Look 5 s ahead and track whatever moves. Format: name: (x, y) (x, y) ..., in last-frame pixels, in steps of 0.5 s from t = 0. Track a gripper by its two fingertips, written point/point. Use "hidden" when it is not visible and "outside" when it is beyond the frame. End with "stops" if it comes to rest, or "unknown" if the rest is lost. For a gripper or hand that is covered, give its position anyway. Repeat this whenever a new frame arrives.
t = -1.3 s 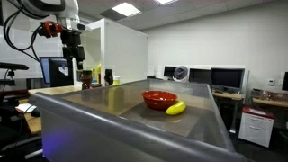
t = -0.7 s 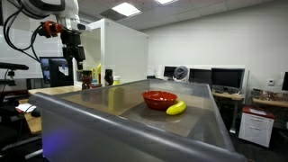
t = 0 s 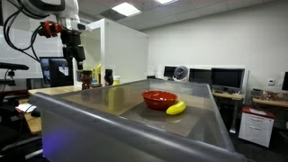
gripper: (80, 70)/(72, 69) (81, 68)/(73, 67) (82, 66)/(74, 65) (89, 65)/(82, 63) (89, 63)/(80, 61) (92, 66)/(83, 64) (92, 67)/(83, 65) (94, 65)/(85, 64) (99, 65)/(90, 63) (100, 64)/(93, 61) (102, 64)/(95, 61)

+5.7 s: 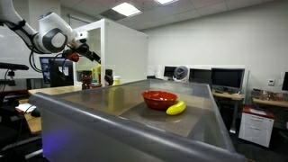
gripper: (101, 63)/(93, 61) (104, 63)/(97, 61) (105, 62)/(98, 60) (105, 62)/(98, 60) (106, 63)/(98, 62) (107, 62)/(100, 60) (110, 63)/(103, 62) (110, 64)/(106, 63) (110, 64)/(106, 63) (109, 64)/(105, 63) (105, 63)/(101, 63)

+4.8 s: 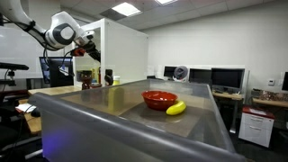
mayonnaise bottle with blue cap: (101, 72) (99, 72) (98, 72) (97, 72) (96, 72) (92, 71) (89, 71) (86, 71) (82, 72) (79, 73) (78, 75)
gripper: (106, 63)/(103, 63) (103, 63)/(100, 63) (101, 63)/(98, 63) (101, 63)/(98, 63) (100, 63)/(96, 63) (96, 63)/(92, 63) (92, 62)/(88, 62) (89, 61)/(86, 60) (85, 61)/(81, 60) (84, 61)/(80, 61) (84, 63)/(81, 62)

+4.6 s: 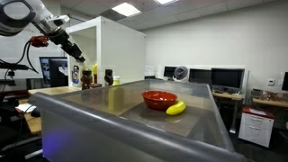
mayonnaise bottle with blue cap: (78, 73) (78, 75) (77, 76) (76, 78) (76, 77) (76, 74) (81, 75) (88, 76) (95, 78) (102, 83) (100, 83)
gripper: (84, 61)/(80, 61) (84, 63)/(81, 63) (85, 65)/(82, 64) (84, 66)/(82, 65) (84, 66)/(82, 64) (84, 61)/(82, 60) (85, 59)/(84, 59) (92, 63)/(90, 62) (101, 65)/(99, 65) (107, 74)/(105, 73) (109, 74)/(106, 72)

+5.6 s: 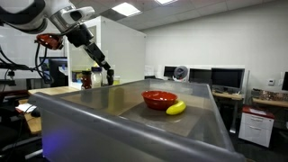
gripper: (108, 69)/(103, 67) (105, 67)/(101, 65) (93, 63)/(89, 61) (80, 61)/(75, 58) (69, 71)/(59, 68) (76, 72)/(68, 68) (81, 71)/(74, 67) (82, 71)/(76, 66) (83, 69)/(79, 65) (87, 69)/(83, 64) (92, 67)/(87, 62)

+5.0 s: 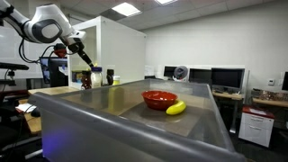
yellow mustard bottle: (96, 73) (96, 73) (96, 73) (96, 73) (96, 73) (96, 73) (96, 73) (96, 73) (94, 73) (91, 72) (90, 72)
gripper: (92, 67)/(87, 62) (93, 67)/(88, 62) (94, 64)/(88, 60) (93, 65)/(87, 61) (99, 67)/(93, 63) (101, 67)/(95, 63) (102, 68)/(98, 66) (102, 68)/(98, 66) (100, 67)/(97, 65) (98, 67)/(94, 64) (96, 67)/(92, 65)

